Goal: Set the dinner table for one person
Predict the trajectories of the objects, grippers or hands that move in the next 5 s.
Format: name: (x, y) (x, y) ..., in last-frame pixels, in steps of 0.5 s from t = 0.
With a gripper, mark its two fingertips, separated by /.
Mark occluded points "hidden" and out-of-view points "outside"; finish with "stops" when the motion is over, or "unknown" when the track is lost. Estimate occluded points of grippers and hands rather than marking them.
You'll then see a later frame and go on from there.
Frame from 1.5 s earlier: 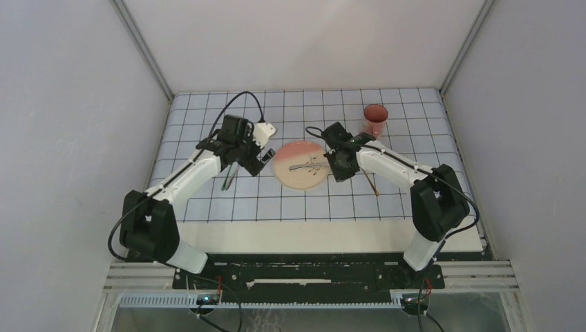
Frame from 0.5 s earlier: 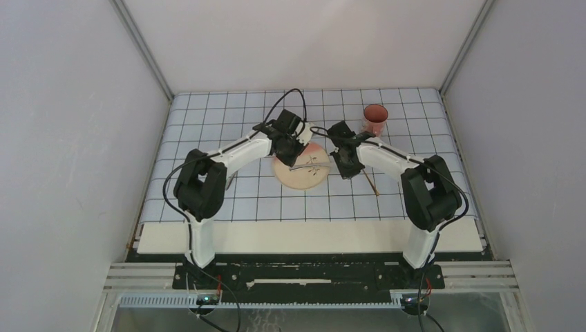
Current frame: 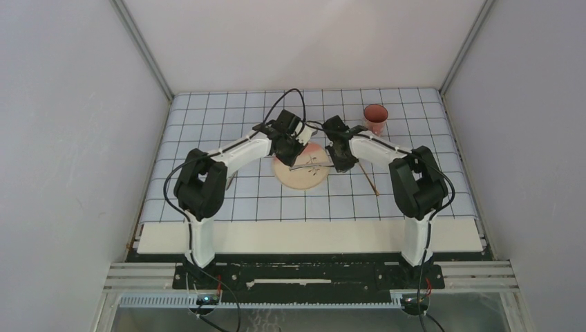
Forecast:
robot's left gripper: (294, 164)/(294, 164) (295, 164)/(295, 164) (299, 165)/(299, 165) (298, 165)/(298, 165) (299, 165)/(299, 165) (298, 171)/(298, 171) (300, 175)/(300, 175) (305, 179)/(305, 179) (312, 183)/(312, 183) (292, 163)/(302, 172) (278, 151)/(290, 158)
robot's right gripper: (344, 170)/(344, 170) (343, 171)/(343, 171) (343, 169)/(343, 169) (342, 171)/(342, 171) (340, 165)/(340, 165) (338, 159)/(338, 159) (331, 149)/(331, 149) (324, 145)/(324, 145) (320, 143)/(320, 143) (321, 144)/(321, 144) (324, 146)/(324, 146)

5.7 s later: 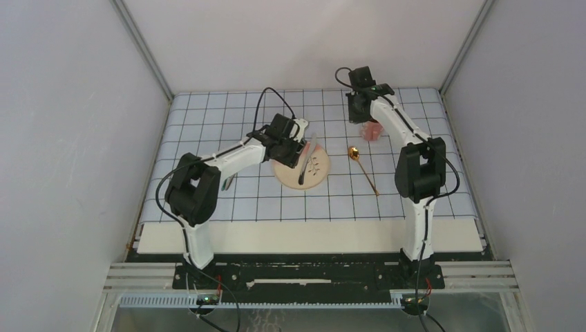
robot's left gripper: (286, 158)/(297, 164) (294, 167)/(305, 174) (295, 165)/(306, 172) (288, 166)/(288, 166) (294, 167)/(294, 167) (298, 169)/(298, 169) (300, 170)/(301, 171) (299, 169)/(301, 171) (298, 166)/(307, 172) (296, 163)/(307, 171) (232, 152)/(247, 155)
robot's right gripper: (354, 123)/(354, 123) (351, 135)/(351, 135) (363, 127)/(364, 127) (363, 129)/(363, 129) (364, 128)/(364, 128) (364, 128)/(364, 128) (364, 128)/(364, 128) (365, 128)/(365, 128) (366, 128)/(366, 128) (361, 130)/(362, 130) (353, 135)/(354, 135)

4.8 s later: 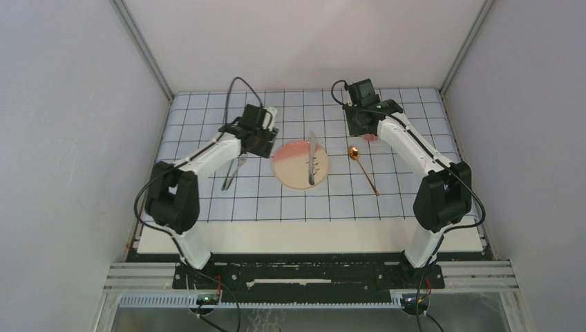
silver table knife: (312, 159) (312, 159) (312, 159) (312, 159) (312, 159) (310, 159) (309, 158) (310, 157) (314, 156) (328, 163) (341, 169)
robot's left gripper: (255, 148)/(269, 153) (205, 160)/(221, 162) (195, 164)/(215, 164) (196, 166)/(215, 166) (196, 165)/(215, 166) (195, 166)/(214, 167) (195, 166)/(214, 167) (195, 168)/(215, 169) stops
robot's right gripper: (355, 132)/(356, 131) (319, 161)/(320, 161) (313, 172)/(320, 169) (309, 163)/(317, 160) (309, 165)/(316, 162) (308, 165)/(313, 163) (310, 164)/(312, 163) (312, 162)/(313, 162) (317, 158)/(318, 158) (347, 168)/(348, 168) (350, 179)/(351, 179)

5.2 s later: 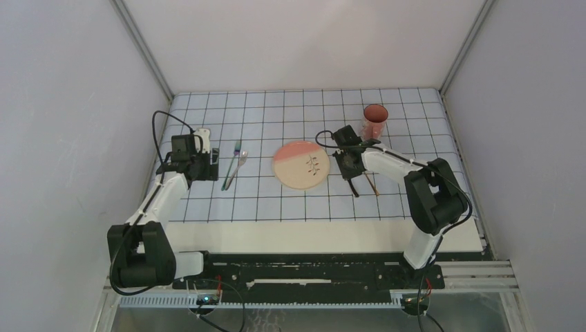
robot's right gripper: (349, 177)/(349, 177) (353, 177)/(354, 176) (354, 176)/(355, 176) (349, 172)/(354, 170) (357, 156)/(361, 154) (359, 157)/(359, 157) (349, 156)/(349, 156) (347, 155)/(347, 155) (351, 151)/(351, 151) (356, 146)/(356, 146) (360, 146)/(360, 146)

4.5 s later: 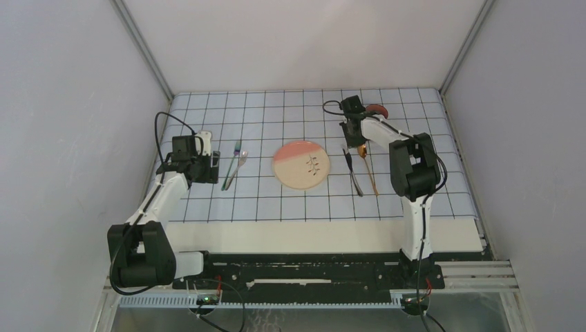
pink mug: (374, 122) (374, 122) (374, 122) (375, 121) (379, 120) (387, 118) (387, 114) (381, 110) (379, 110) stops
robot's right gripper: (357, 146)/(357, 146) (361, 144)/(361, 144) (366, 115)/(369, 114) (368, 120)/(371, 119) (369, 115)/(369, 115) (384, 113)/(384, 113) (379, 108)/(379, 108) (376, 104)/(376, 104) (374, 105)/(374, 105) (369, 104)/(374, 103) (364, 95)/(373, 93)

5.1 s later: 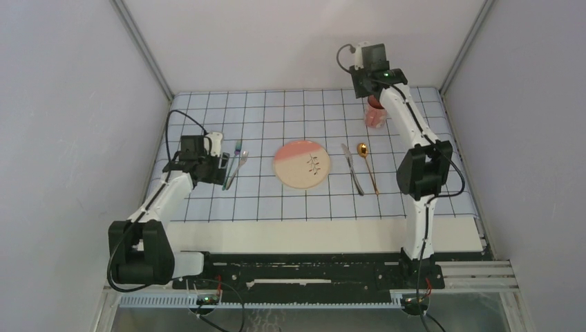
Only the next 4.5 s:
robot's left gripper: (206, 174)/(224, 178) (223, 168)/(239, 173) (230, 163)/(245, 169) (235, 168)/(243, 172) (235, 166)/(235, 166) (232, 173)/(232, 173) stops
robot's right gripper: (357, 92)/(362, 90) (361, 105)/(361, 105) (375, 110)/(375, 110) (378, 110)/(378, 110) (379, 114)/(379, 114) (381, 111)/(381, 111) (378, 111)/(378, 111) (379, 110)/(379, 110) stops

